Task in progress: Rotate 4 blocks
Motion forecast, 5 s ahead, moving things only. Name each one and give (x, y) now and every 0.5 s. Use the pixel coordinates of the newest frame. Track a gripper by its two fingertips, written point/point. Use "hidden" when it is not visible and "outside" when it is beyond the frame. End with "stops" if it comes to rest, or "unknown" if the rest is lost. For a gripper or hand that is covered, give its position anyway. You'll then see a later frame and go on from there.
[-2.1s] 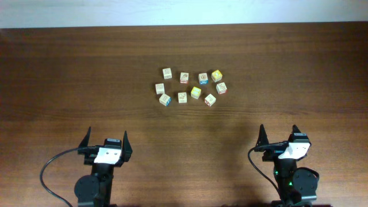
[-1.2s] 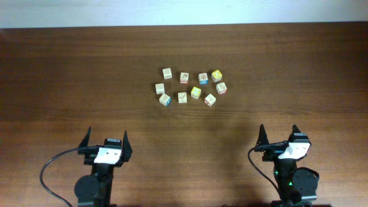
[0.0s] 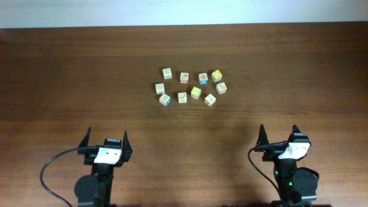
red-edged wooden block: (221, 88) (221, 88) (221, 88) (221, 88) (221, 88) (221, 88) (221, 88) (225, 98) (228, 108) (206, 126) (204, 135)
robot's left gripper: (92, 128)/(124, 132) (92, 128)/(124, 132) (96, 125)/(128, 131) (92, 98)/(126, 105) (96, 71)/(127, 77) (111, 74)/(138, 78) (106, 81)/(131, 77) stops
robot's right gripper: (262, 125)/(292, 125) (262, 125)/(292, 125) (262, 124)/(292, 124) (267, 110)/(300, 108) (250, 67)/(279, 64) (215, 72)/(236, 70) (214, 88)/(227, 86) (218, 86)/(225, 86) (225, 105)/(230, 105) (204, 125)/(210, 124) (200, 138)/(211, 137)

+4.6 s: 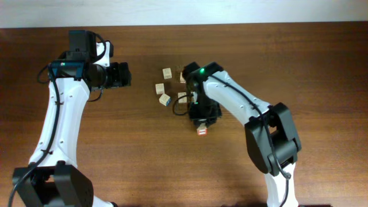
red-edged wooden block: (202, 130) (204, 136) (206, 140) stops
cream picture block: hidden hidden (210, 100) (210, 101) (203, 115) (195, 129) (190, 140) (191, 139) stops
yellow-topped block: (195, 93) (195, 93) (195, 93) (195, 93) hidden hidden hidden hidden (195, 93) (196, 105) (183, 129)
robot's right gripper: (198, 127)/(205, 126) (199, 138)/(213, 136) (205, 95)/(216, 89) (205, 100)/(215, 94) (208, 100)/(213, 98) (184, 130)/(189, 129) (187, 138)/(193, 138) (190, 138)/(199, 137) (189, 85)/(201, 87) (196, 102)/(201, 102) (176, 132)/(181, 131)

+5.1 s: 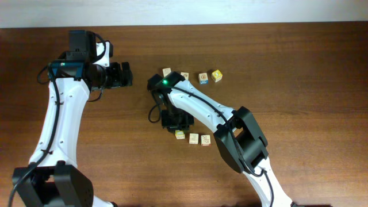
yellow-topped block: (180, 134) (183, 139) (183, 139) (183, 139) (183, 139) (183, 139) (183, 139) (183, 139) (184, 139) (188, 138) (191, 138)
pale wooden letter block: hidden hidden (182, 98) (174, 116) (170, 131) (172, 137) (174, 137) (174, 138) (175, 138) (179, 138) (182, 137)
robot's right gripper: (177, 133)/(182, 133) (176, 140)/(189, 139) (177, 87)/(189, 85) (180, 97)/(185, 96) (166, 131)/(172, 130) (168, 133)/(174, 131) (167, 134)/(177, 132) (171, 132)/(173, 131) (163, 130)/(165, 130) (166, 141)/(168, 140) (175, 139)/(175, 139)

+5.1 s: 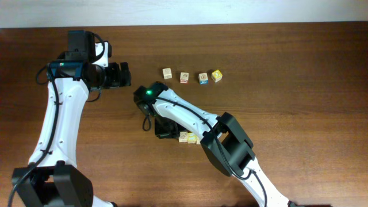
robot's left gripper: (102, 81)/(130, 76) (102, 81)/(130, 76) (102, 81)/(130, 76) (102, 81)/(130, 76) (102, 81)/(130, 76) (102, 81)/(130, 76) (102, 81)/(130, 76) (102, 81)/(130, 76) (102, 80)/(130, 75) (150, 106)/(150, 106) (172, 132)/(172, 132)
robot's right gripper: (177, 138)/(177, 138) (198, 85)/(198, 85) (217, 134)/(217, 134) (211, 150)/(211, 150) (211, 152)/(211, 152) (192, 114)/(192, 114) (191, 113)/(191, 113) (183, 110)/(196, 110) (207, 106)/(221, 108) (217, 135)/(222, 136) (222, 142)/(222, 142)

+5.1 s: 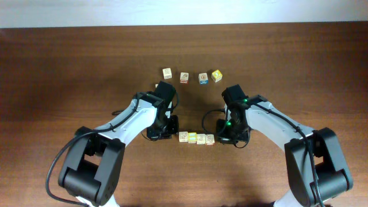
red-edged wooden block: (210, 140) (205, 139) (203, 132) (210, 144) stops
cream picture block: (201, 139) (196, 138) (194, 132) (197, 151) stops
yellow-topped block: (192, 137) (187, 137) (186, 131) (189, 141) stops
pale wooden letter block: (183, 137) (178, 136) (177, 130) (180, 135) (180, 135) (181, 132) (182, 127) (183, 122) (183, 120) hidden hidden
robot's left gripper: (171, 137)/(171, 137) (174, 136)/(174, 136) (173, 130)/(173, 130) (172, 131)/(172, 131) (112, 96)/(137, 87) stops
robot's right gripper: (221, 142)/(221, 142) (210, 136)/(210, 136) (207, 128)/(207, 128) (205, 126)/(208, 127) (176, 130)/(187, 129) (176, 124)/(185, 123) (176, 127)/(182, 126) (177, 118)/(189, 118) (177, 120)/(187, 117) (177, 123)/(188, 122) (184, 142)/(196, 142)

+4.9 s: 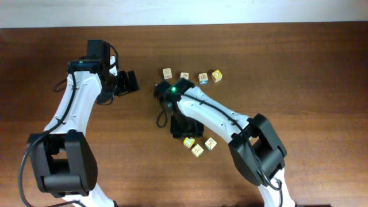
cream picture block: (197, 151) (200, 151) (200, 151) (200, 151) (200, 151) (200, 151) (200, 151) hidden hidden (202, 118) (202, 117)
yellow-topped block: (189, 141) (191, 137) (193, 120) stops
robot's right gripper: (183, 136)/(196, 136) (189, 137)/(196, 137) (191, 116)/(197, 115) (188, 119)/(194, 118) (189, 117)/(194, 115) (188, 118)/(193, 117) (190, 112)/(203, 110) (195, 150)/(205, 153) (196, 135)/(202, 136) (200, 119)/(207, 119) (206, 139)/(221, 141)

